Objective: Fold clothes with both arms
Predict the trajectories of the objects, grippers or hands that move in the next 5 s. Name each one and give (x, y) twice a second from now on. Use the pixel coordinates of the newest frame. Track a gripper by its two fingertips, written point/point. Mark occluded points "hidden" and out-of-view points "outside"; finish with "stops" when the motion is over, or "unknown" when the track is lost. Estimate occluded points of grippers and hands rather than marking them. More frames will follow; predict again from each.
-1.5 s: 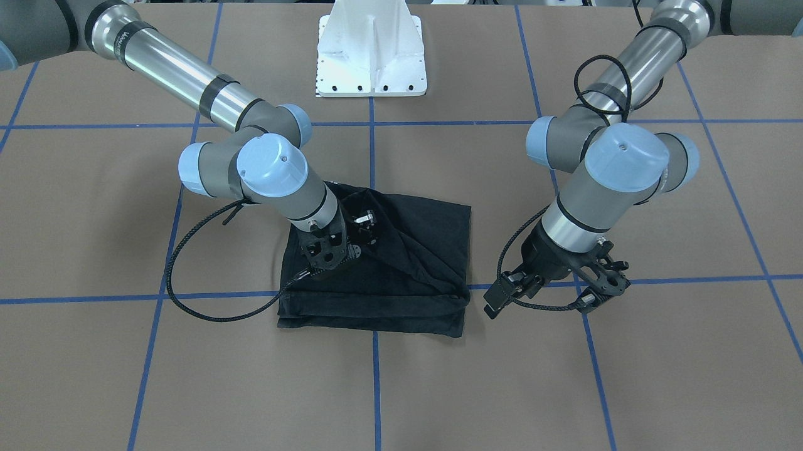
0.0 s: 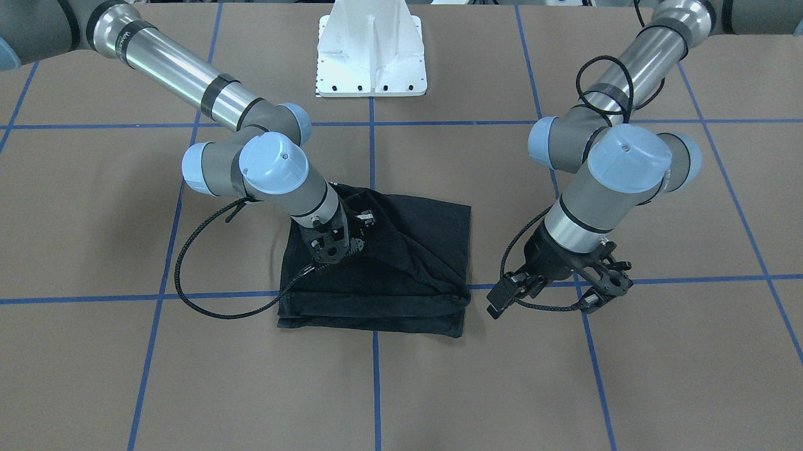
black folded garment: (376, 262) (375, 263) (374, 265) (371, 268) (361, 277) stops
robot's left gripper: (528, 296)/(493, 314) (529, 297)/(494, 315) (530, 297)/(494, 316) (529, 297)/(494, 316) (528, 297)/(493, 316) (528, 297)/(493, 316) (534, 297)/(498, 314) (592, 287)/(552, 295) (695, 271)/(649, 271) (801, 251)/(750, 247) outside
robot's right gripper: (361, 249)/(361, 249) (356, 255)/(356, 255) (330, 287)/(329, 287) (311, 313)/(310, 313) (294, 332)/(293, 333) (293, 337)/(278, 342) (289, 334)/(238, 351) (201, 340)/(142, 353) (56, 331)/outside outside outside

